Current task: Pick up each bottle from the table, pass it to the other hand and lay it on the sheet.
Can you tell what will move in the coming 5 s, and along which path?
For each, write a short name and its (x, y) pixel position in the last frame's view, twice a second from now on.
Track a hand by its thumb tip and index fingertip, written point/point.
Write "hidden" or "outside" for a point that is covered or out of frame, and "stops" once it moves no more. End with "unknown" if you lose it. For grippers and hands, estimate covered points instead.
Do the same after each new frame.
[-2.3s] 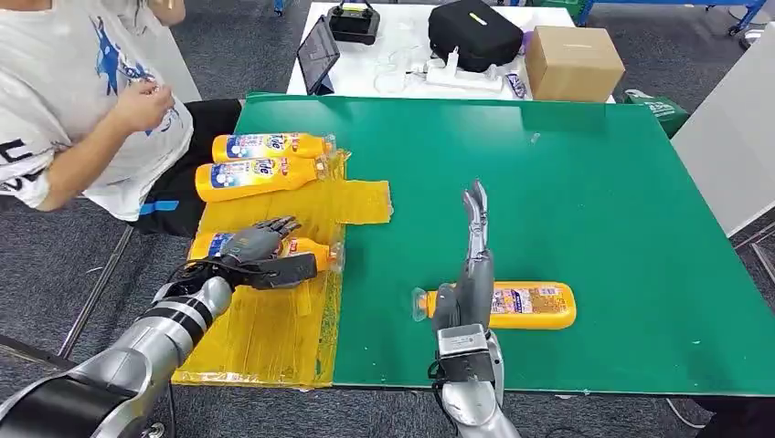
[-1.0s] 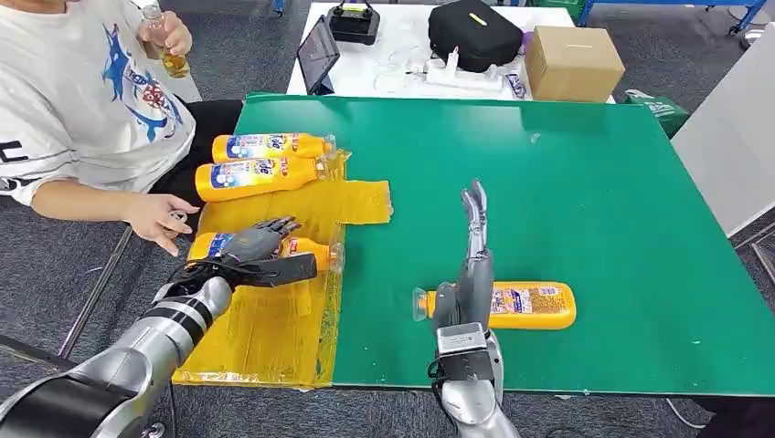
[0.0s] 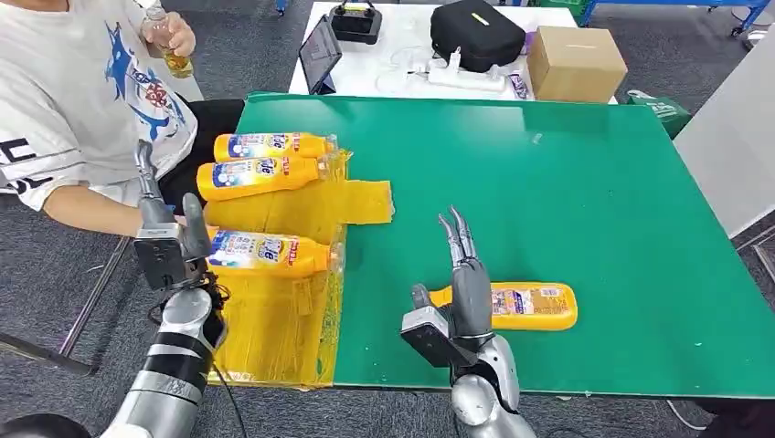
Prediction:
orange detergent bottle: (264, 253) (256, 218) (254, 211) stops
orange detergent bottle: (499, 305) (499, 305) (501, 306) (508, 307) (511, 307) (510, 301) (507, 290) (503, 281) (498, 284) (493, 288) (480, 283)
small clear drink bottle: (171, 45) (172, 48) (171, 57) (171, 60) (174, 57) (177, 56) (180, 57) (177, 57) (178, 37) (179, 17) (179, 1)
left robot hand: (190, 196)/(144, 142) (188, 198)/(140, 142) (257, 249)/(212, 181) (312, 289)/(266, 212) (321, 294)/(276, 215) (328, 290)/(285, 211) (338, 284)/(297, 206) (344, 283)/(305, 206) (348, 283)/(311, 205) (353, 283)/(317, 205) (356, 283)/(321, 205)
right robot hand: (419, 287)/(453, 208) (418, 287)/(450, 211) (466, 311)/(486, 251) (519, 332)/(531, 279) (536, 329)/(550, 273) (537, 320)/(551, 263) (536, 310)/(547, 253) (530, 305)/(540, 247) (530, 309)/(535, 255) (530, 313)/(531, 264) (519, 311)/(519, 266)
human hand on the left: (194, 219)/(206, 233) (194, 192)/(197, 210) (175, 125)/(181, 136) (186, 85)/(195, 92) (199, 96)/(207, 104) (201, 103)/(209, 110) (206, 103)/(213, 110) (205, 104)/(212, 111) (202, 101)/(209, 108) (199, 97)/(207, 104) (198, 95)/(206, 103)
human hand on the right: (148, 30)/(171, 37) (148, 33)/(171, 41) (148, 42)/(171, 47) (151, 46)/(173, 47) (156, 45)/(178, 45) (160, 45)/(182, 44) (163, 46)/(185, 44) (159, 46)/(182, 42) outside outside outside

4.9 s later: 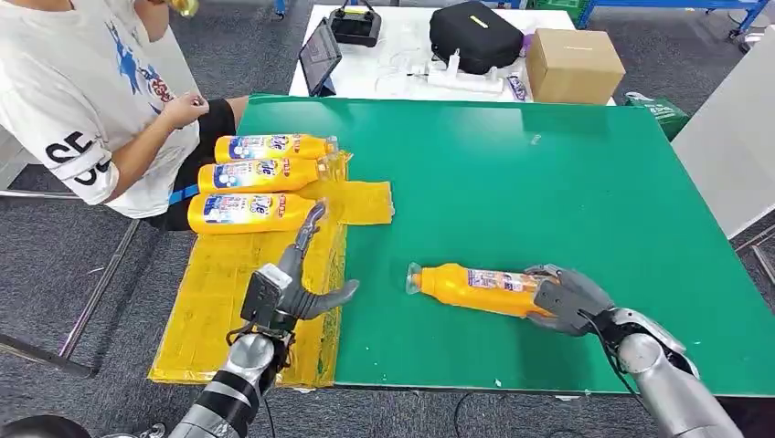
orange detergent bottle: (489, 290) (459, 244) (488, 172) (471, 190) (362, 252) (356, 255) (342, 256) (327, 258) (311, 259) (301, 244) (266, 233)
left robot hand: (356, 283)/(322, 205) (354, 281)/(317, 205) (348, 275)/(310, 204) (347, 272)/(323, 206) (352, 275)/(346, 206) (352, 275)/(344, 208) (350, 276)/(340, 216) (346, 277)/(336, 225) (343, 278)/(332, 235) (342, 263)/(323, 220) (297, 253)/(284, 206)
right robot hand: (529, 316)/(527, 271) (495, 284)/(506, 236) (512, 236)/(550, 187) (495, 256)/(536, 206) (404, 305)/(427, 252) (398, 310)/(420, 256) (384, 312)/(404, 259) (367, 314)/(385, 261) (350, 316)/(367, 264) (356, 329)/(380, 254) (444, 296)/(458, 234)
human hand on the left: (197, 94)/(205, 102) (201, 98)/(208, 105) (198, 96)/(206, 103) (198, 95)/(206, 102) (202, 91)/(211, 99) (201, 90)/(210, 99) (186, 76)/(195, 81) (168, 58)/(176, 57) (149, 41)/(157, 34) (154, 51)/(163, 47) (177, 61)/(187, 61)

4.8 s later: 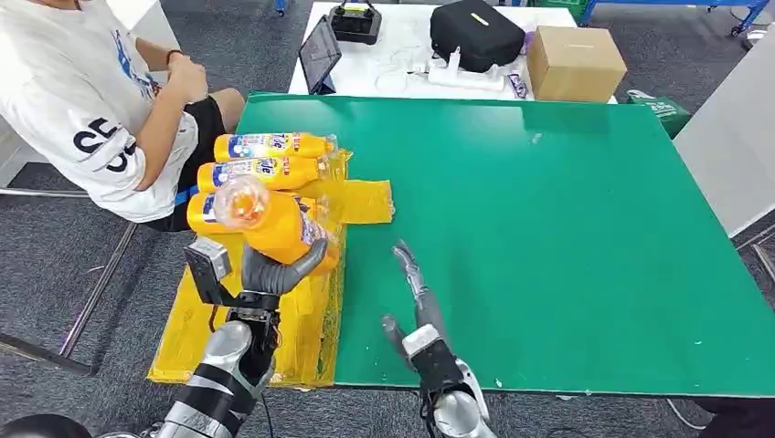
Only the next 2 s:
orange detergent bottle: (277, 226) (248, 243) (243, 263) (244, 276) (251, 277)
left robot hand: (323, 243)/(300, 201) (258, 269)/(259, 214) (253, 286)/(255, 236) (256, 295)/(265, 246) (264, 294)/(282, 242)
right robot hand: (387, 319)/(397, 246) (528, 260)/(549, 215) (558, 259)/(586, 212) (567, 259)/(597, 213) (552, 260)/(579, 218)
human hand on the left: (173, 57)/(183, 57) (183, 68)/(194, 68) (206, 81)/(216, 87) (227, 87)/(234, 98) (236, 83)/(241, 97)

